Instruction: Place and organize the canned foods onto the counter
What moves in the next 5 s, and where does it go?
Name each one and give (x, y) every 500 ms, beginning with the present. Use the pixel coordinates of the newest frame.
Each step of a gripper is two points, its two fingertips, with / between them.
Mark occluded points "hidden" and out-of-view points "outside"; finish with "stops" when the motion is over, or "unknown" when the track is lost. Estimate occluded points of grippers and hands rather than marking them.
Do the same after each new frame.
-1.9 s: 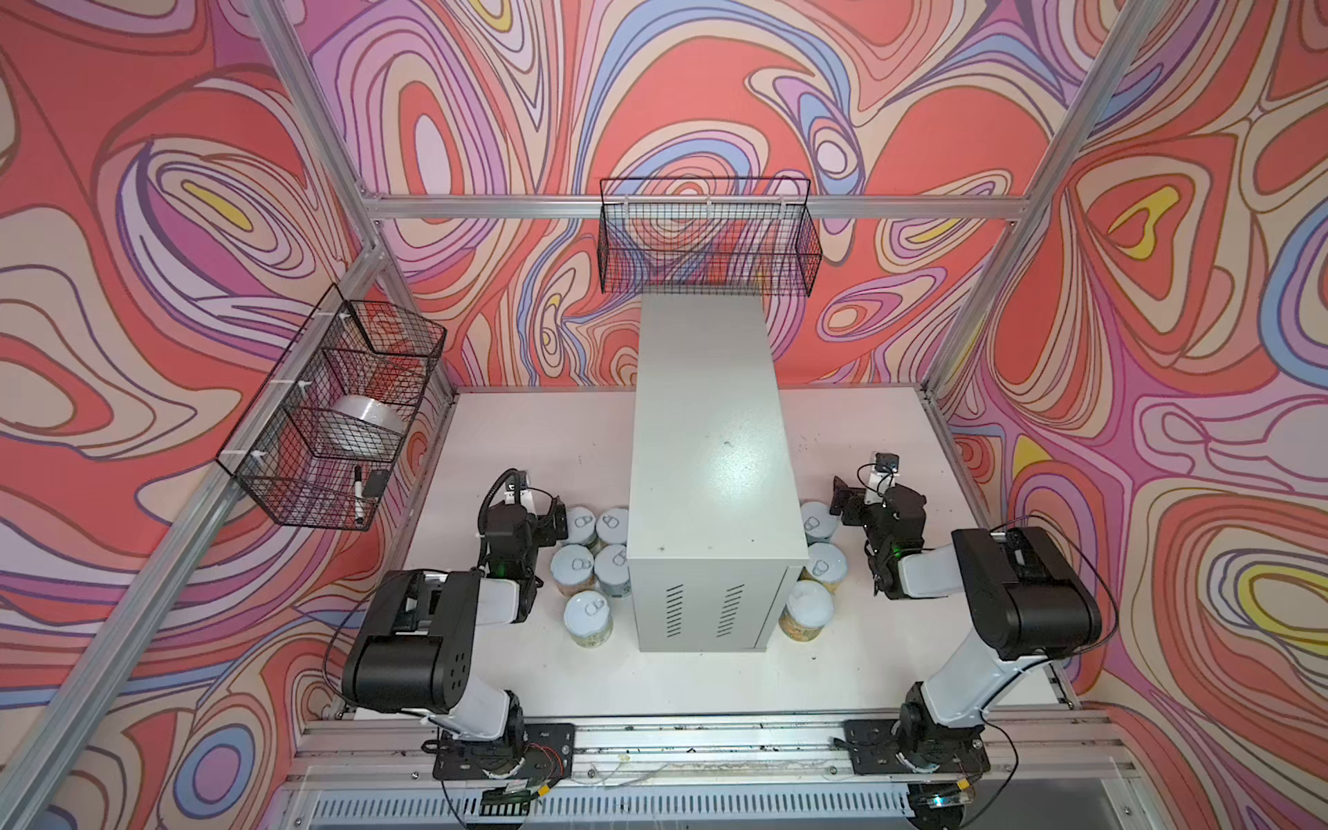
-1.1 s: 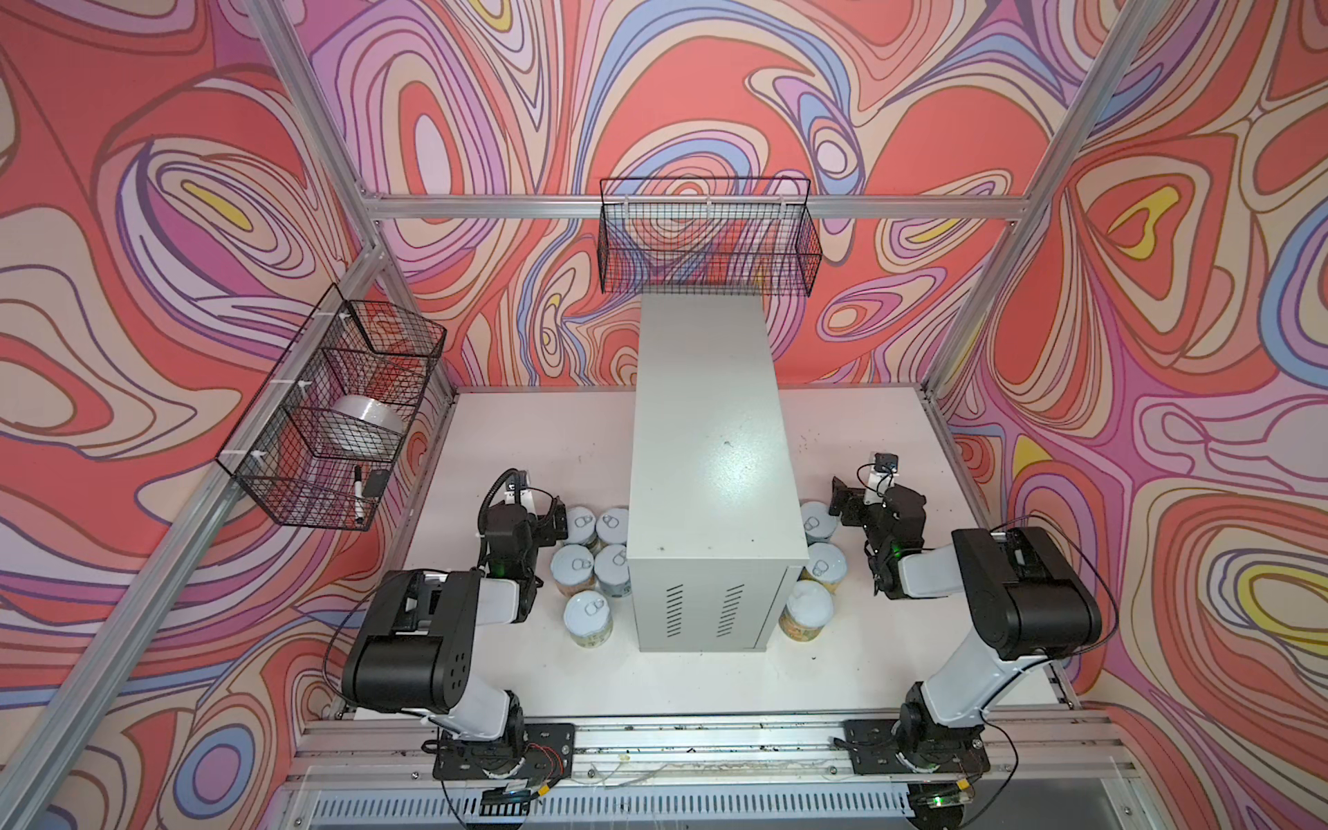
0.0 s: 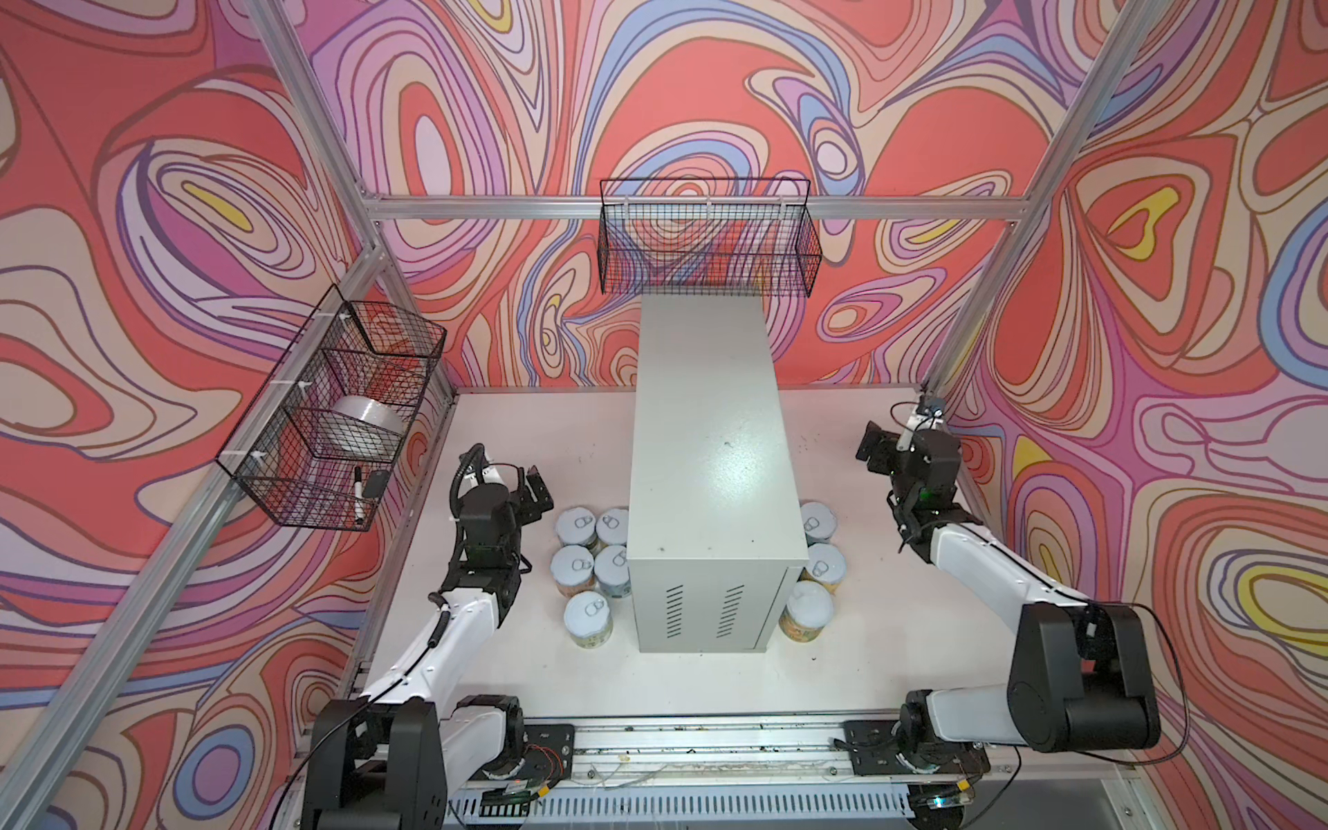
orange-labelled can with white lid: (805, 610) (805, 610) (805, 610) (805, 610) (805, 610) (805, 610) (805, 610) (805, 610) (820, 606) hidden (830, 403)
robot's left gripper: (483, 485)/(535, 468) (523, 519)/(578, 506) (538, 554)/(592, 544) (547, 558)/(600, 547) (551, 558)/(603, 548) (554, 554)/(606, 544) (558, 556)/(609, 547) (561, 552)/(612, 543) (562, 549)/(612, 541) (560, 533)/(611, 526) (567, 519)/(619, 514)
robot's right gripper: (869, 423)/(918, 434) (823, 474)/(872, 484) (801, 566)/(850, 576) (794, 603)/(843, 612) (786, 609)/(836, 614) (793, 600)/(839, 611) (794, 597)/(841, 607) (794, 596)/(834, 603) (802, 600)/(843, 607) (838, 528)/(887, 532) (835, 420)/(890, 417)

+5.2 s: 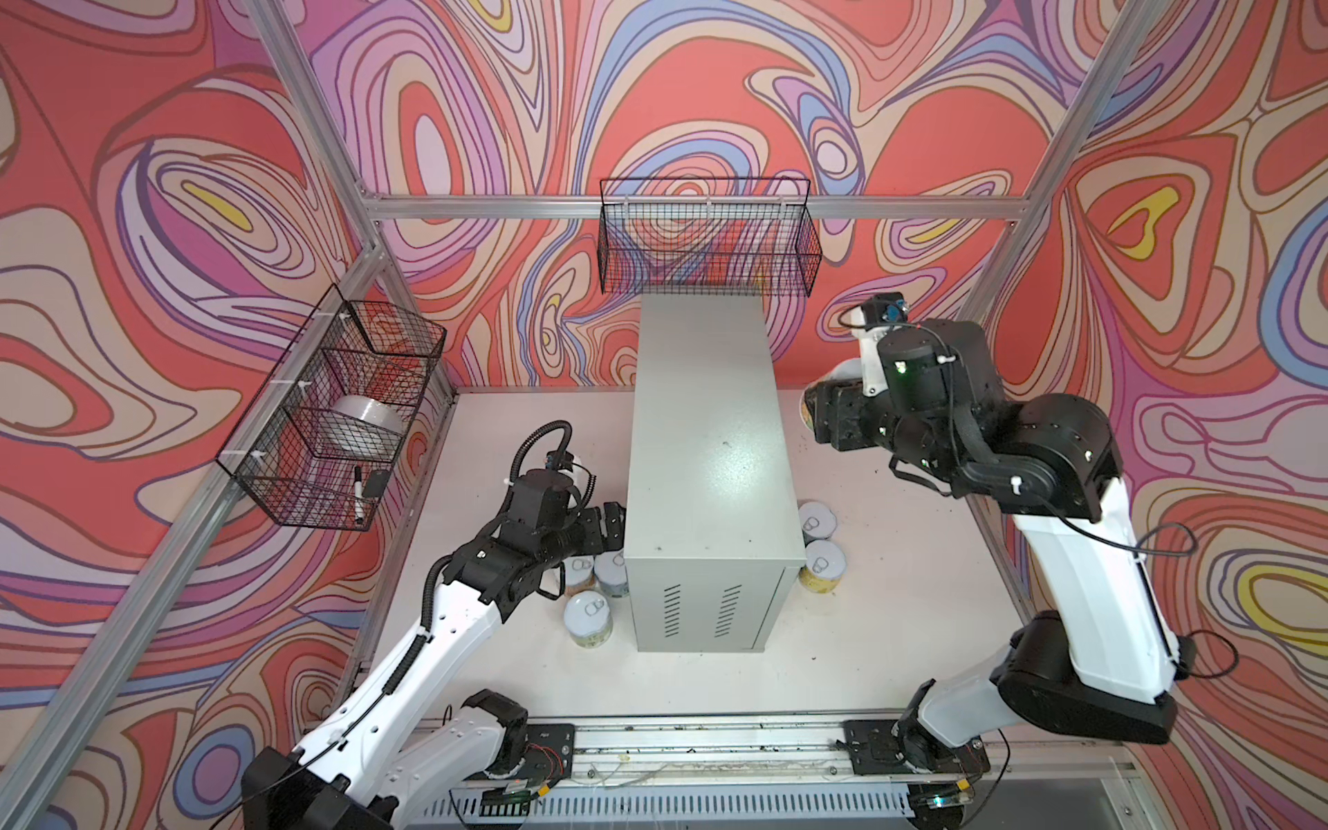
orange-labelled can with white lid: (830, 403) (761, 400) (747, 400) (744, 400) (745, 399) (740, 390) (719, 364) (708, 331) (706, 306) stops
robot's right gripper: (808, 395)/(862, 388) (742, 401)/(789, 388) (723, 403)/(768, 389) (708, 396)/(765, 379) (740, 408)/(798, 392) (735, 428)/(769, 419) (712, 389)/(742, 384) (698, 341)/(726, 339) (712, 321)/(742, 322) (708, 322)/(740, 324) (698, 302)/(738, 305)

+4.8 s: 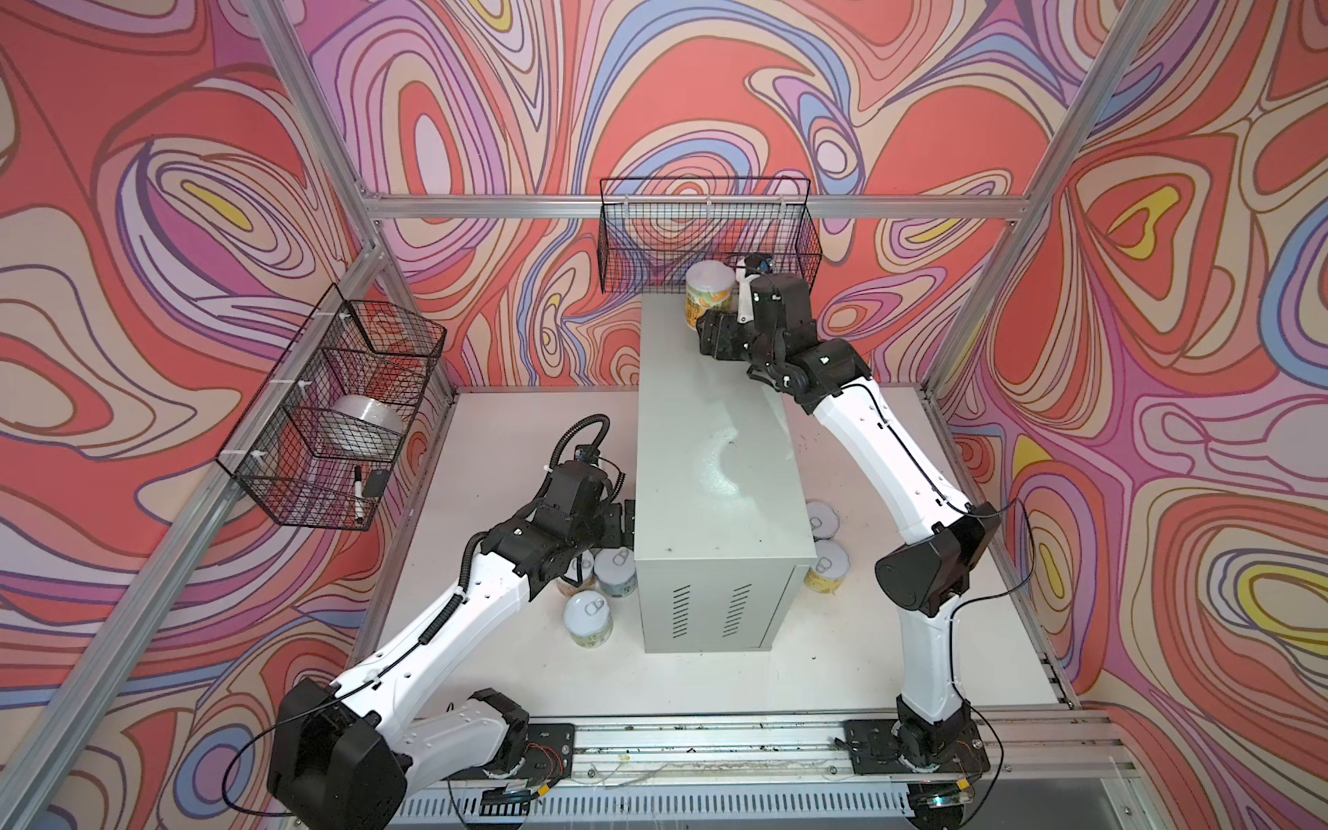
robot's left gripper: (584, 512)/(637, 513) (585, 513)/(637, 514) (584, 511)/(637, 513) (577, 516)/(632, 517) (558, 572)/(612, 567) (555, 607)/(610, 600) (567, 609)/(618, 602) (567, 622)/(614, 614) (573, 619)/(607, 613) (575, 606)/(615, 602) (530, 516)/(581, 521)
robot's right gripper: (699, 321)/(739, 324) (696, 311)/(735, 312) (703, 314)/(744, 315) (702, 316)/(753, 317) (781, 349)/(839, 349) (834, 453)/(891, 461) (829, 469)/(884, 478) (822, 479)/(874, 487) stops

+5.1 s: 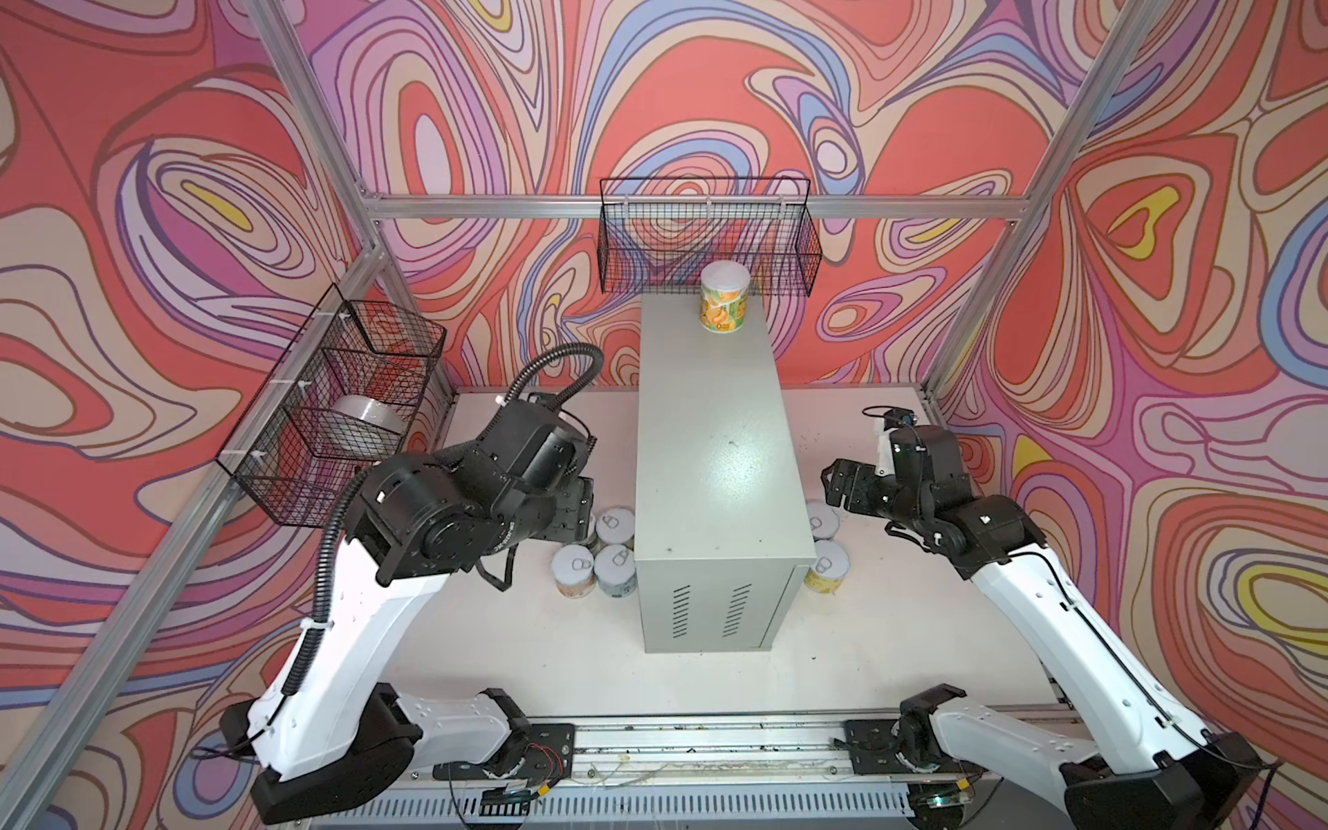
green-labelled can: hidden hidden hidden (672, 436) (672, 436) (676, 432) (680, 422) (686, 392) (691, 363) (691, 342) (688, 324)
robot's left gripper: (535, 493)/(587, 500) (613, 436)/(660, 453) (649, 433)/(694, 450) (650, 392)/(711, 421) (647, 339)/(714, 374) (634, 412)/(688, 439) (647, 413)/(691, 433) (662, 391)/(699, 404) (663, 369)/(704, 381) (662, 359)/(698, 368) (662, 337)/(698, 345)
robot's right gripper: (824, 474)/(874, 483) (834, 451)/(885, 460) (836, 442)/(889, 450) (830, 436)/(882, 443) (830, 430)/(882, 437) (841, 423)/(892, 430) (840, 423)/(889, 432) (838, 421)/(886, 430) (833, 418)/(881, 427) (827, 419)/(874, 427) (823, 418)/(871, 426)

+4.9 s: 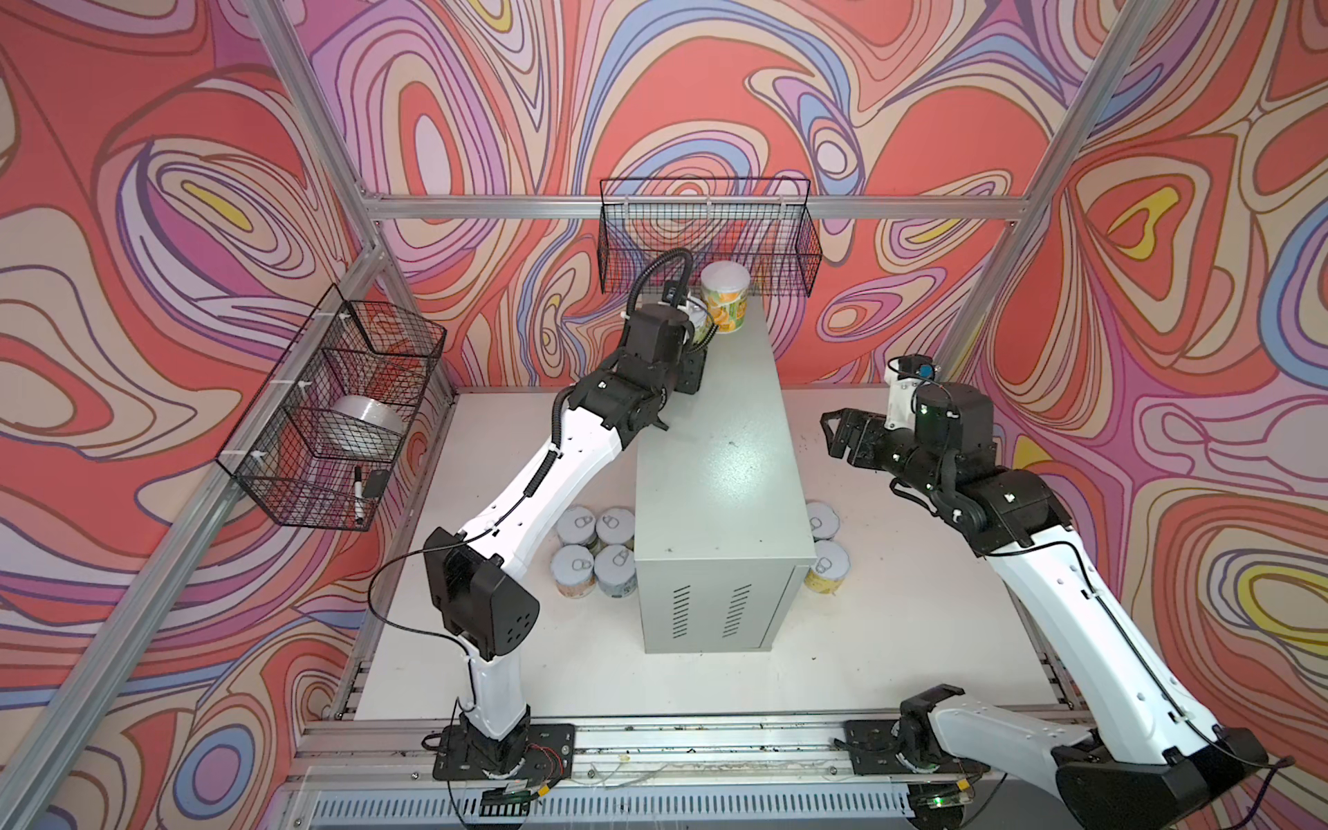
robot's left gripper: (661, 341)/(697, 349) (658, 331)/(693, 338) (657, 325)/(692, 332) (658, 318)/(700, 325) (639, 315)/(697, 326) (530, 395)/(600, 395) (536, 516)/(596, 513) (543, 519)/(601, 516) (549, 514)/(606, 511) stops
robot's right gripper: (824, 417)/(871, 426) (822, 415)/(870, 423) (821, 411)/(869, 420) (820, 410)/(867, 418) (822, 414)/(869, 422) (827, 480)/(878, 491) (815, 555)/(862, 570) (813, 571)/(859, 588) (811, 572)/(853, 588) (809, 570)/(851, 585) (812, 557)/(855, 569)

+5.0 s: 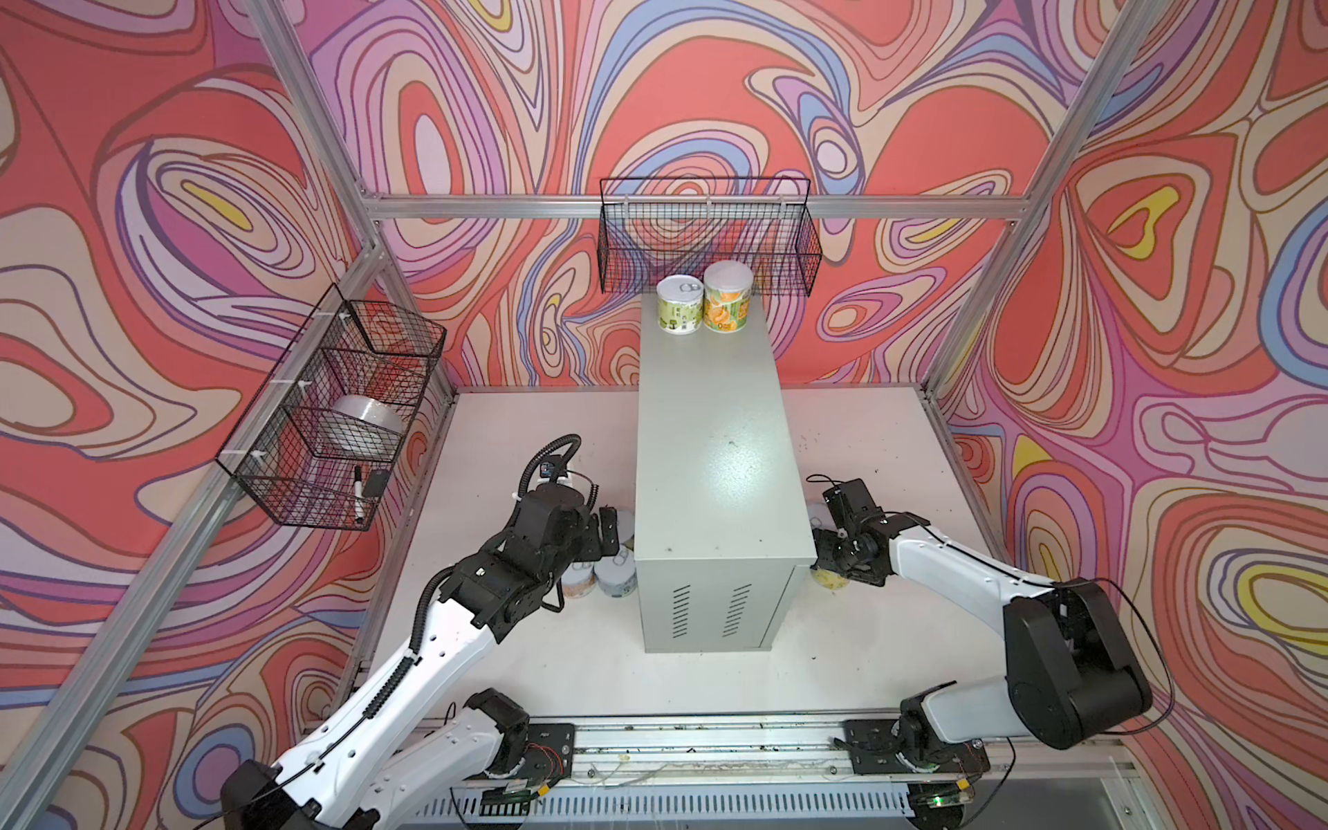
yellow-labelled can: (830, 564) (831, 564) (839, 557) (847, 509) (855, 423) (776, 405) (755, 408) (751, 410) (751, 411) (750, 408) (748, 398)
robot's left gripper: (558, 516)/(613, 514) (565, 515)/(619, 511) (565, 515)/(619, 512) (562, 512)/(616, 511) (562, 504)/(618, 504) (566, 501)/(622, 503) stops
robot's right gripper: (812, 557)/(855, 569) (812, 561)/(849, 570) (816, 563)/(853, 573) (838, 494)/(878, 505) (833, 416)/(877, 423) (756, 401)/(801, 397) (730, 412)/(774, 404) (712, 405)/(764, 394) (723, 390)/(780, 379) (755, 417)/(790, 410) (744, 421)/(776, 416)

